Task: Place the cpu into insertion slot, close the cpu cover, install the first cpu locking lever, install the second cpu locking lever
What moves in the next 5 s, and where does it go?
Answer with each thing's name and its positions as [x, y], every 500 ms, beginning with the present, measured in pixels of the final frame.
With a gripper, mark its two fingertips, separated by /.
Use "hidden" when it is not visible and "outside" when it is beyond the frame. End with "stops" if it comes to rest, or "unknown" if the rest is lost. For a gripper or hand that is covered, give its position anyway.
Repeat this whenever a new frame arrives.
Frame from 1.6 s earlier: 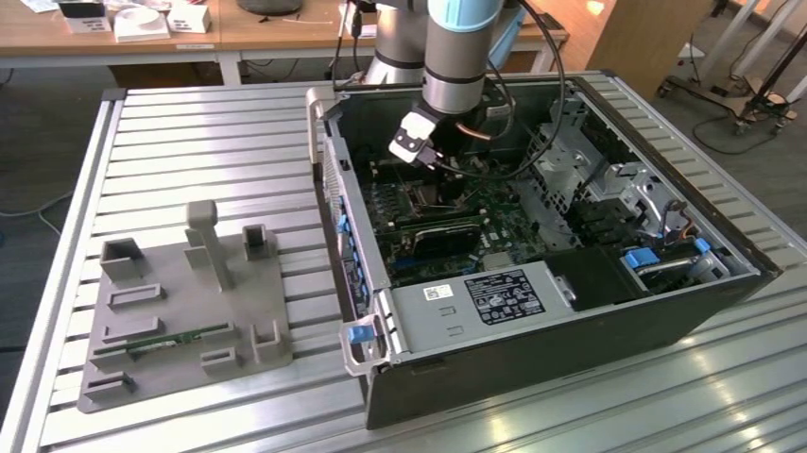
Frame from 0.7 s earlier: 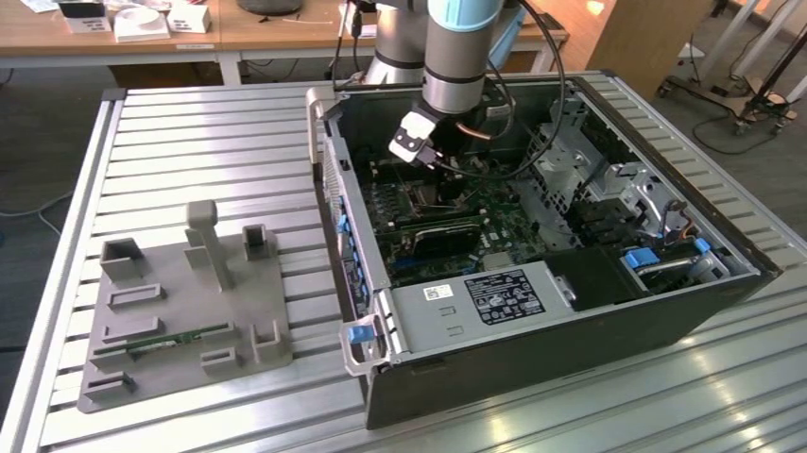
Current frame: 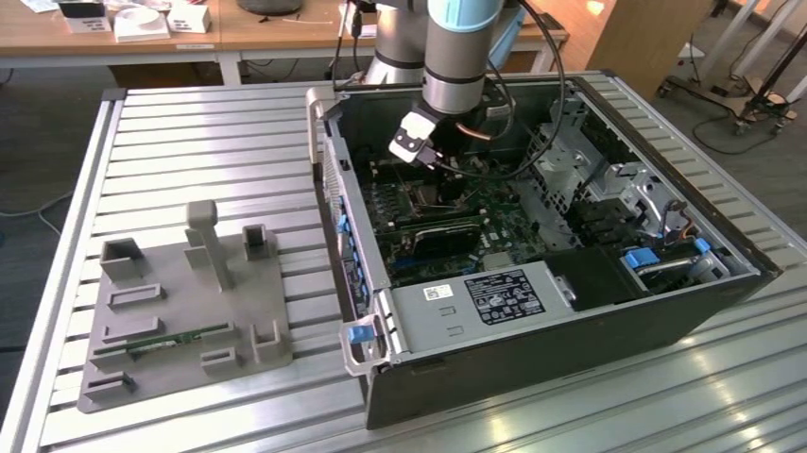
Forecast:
gripper: [443, 208]/[433, 186] [443, 207]/[433, 185] [444, 204]/[434, 181] [445, 200]/[435, 177] [445, 194]/[437, 176] [444, 188]/[440, 179] [442, 182]/[442, 182] stops

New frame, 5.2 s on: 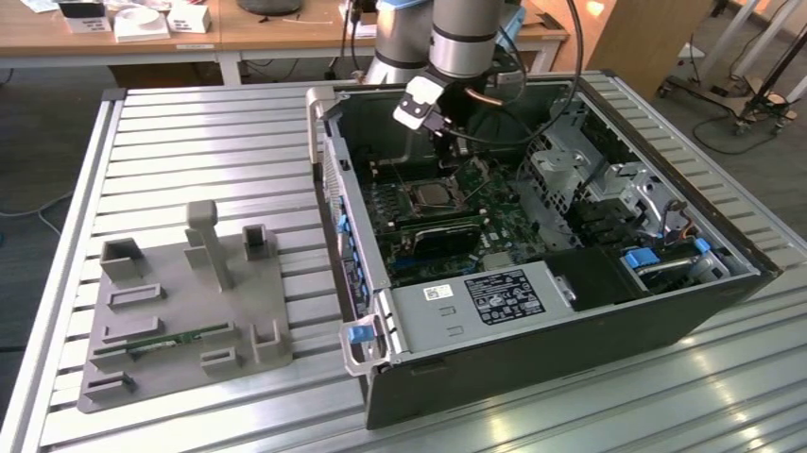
gripper: [443, 176]/[443, 176] [444, 172]/[444, 172] [445, 169]/[445, 169] [446, 167]/[445, 167] [446, 164]/[446, 163] [447, 163]/[447, 163] [453, 163]/[453, 163] [462, 162]/[462, 162] [469, 161]/[469, 161] [472, 160]/[472, 160] [482, 159]/[482, 159]

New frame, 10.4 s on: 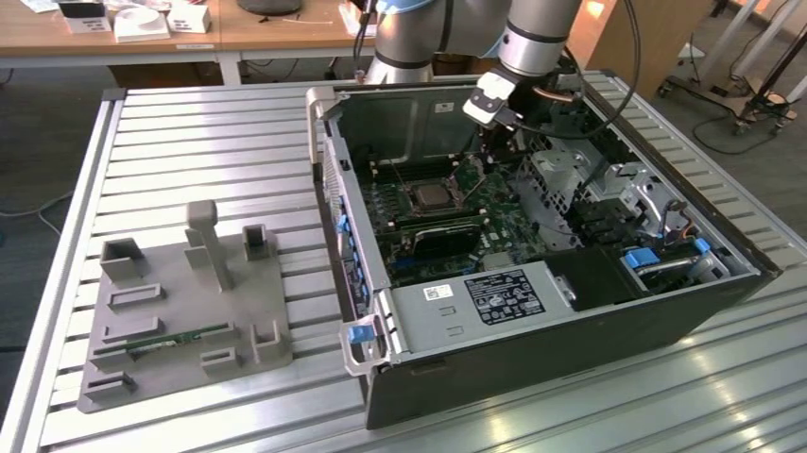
metal CPU socket cover: [469, 176] [467, 175] [465, 174] [462, 174] [458, 174] [443, 184] [433, 193] stops
gripper: [488, 171]/[488, 171] [486, 171]/[486, 171] [483, 171]/[483, 171] [478, 171]/[478, 171] [473, 172]/[473, 172] [467, 172]/[467, 172] [461, 173]/[460, 173] [454, 175]/[454, 175] [443, 179]/[443, 179] [432, 183]/[432, 183] [423, 187]/[423, 187]

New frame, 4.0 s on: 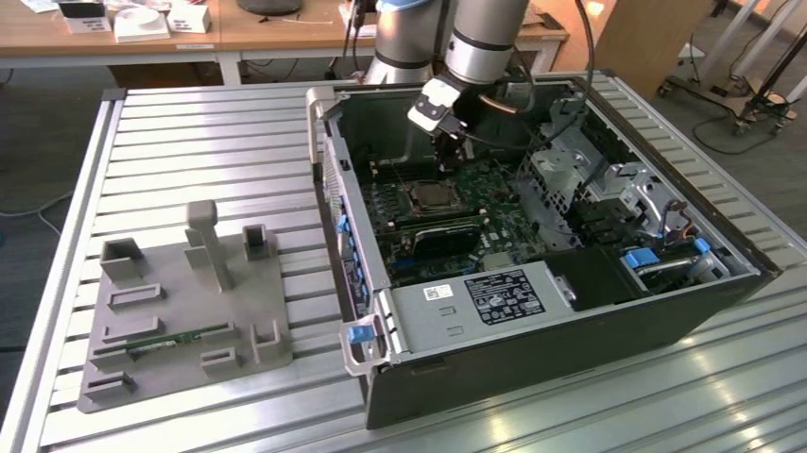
gripper: [443, 179]/[443, 179] [432, 183]/[432, 183] [423, 187]/[423, 187] [415, 192]/[415, 192] stops

